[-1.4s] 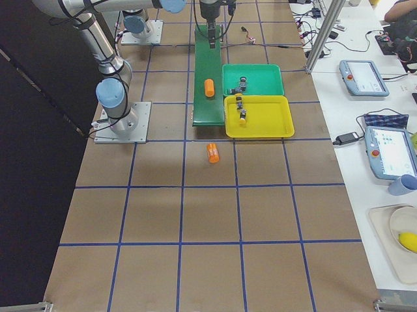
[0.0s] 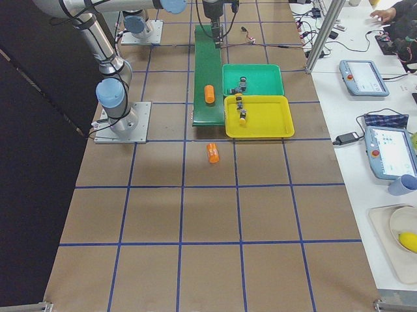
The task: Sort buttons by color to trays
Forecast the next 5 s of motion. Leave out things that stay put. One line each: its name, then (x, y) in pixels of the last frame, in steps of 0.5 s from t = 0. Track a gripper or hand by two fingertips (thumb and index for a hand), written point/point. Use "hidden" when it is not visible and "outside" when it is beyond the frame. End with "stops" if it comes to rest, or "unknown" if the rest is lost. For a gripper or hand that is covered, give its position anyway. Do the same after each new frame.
plain orange cylinder: (209, 94) (209, 97) (209, 98) (209, 101) (209, 104) (210, 106) (210, 108) (210, 111) (210, 113) (210, 116) (210, 120)
human hand: (377, 19)/(370, 16) (368, 14)/(362, 20) (367, 16)/(362, 20) (372, 14)/(362, 20) (373, 13)/(362, 20) (372, 14)/(362, 20) stops
robot's right gripper: (218, 35)/(218, 48) (226, 33)/(226, 46) (230, 30)/(231, 44) (223, 33)/(224, 47) (222, 33)/(223, 47) (223, 33)/(224, 47) (228, 33)/(230, 47) stops

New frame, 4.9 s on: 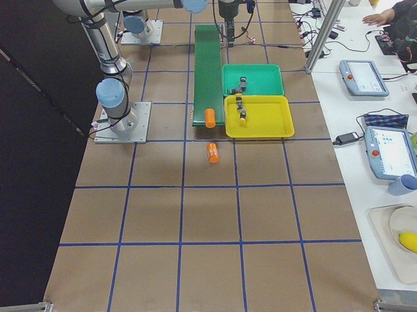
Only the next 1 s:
plain orange cylinder: (210, 118) (215, 131) (219, 143)

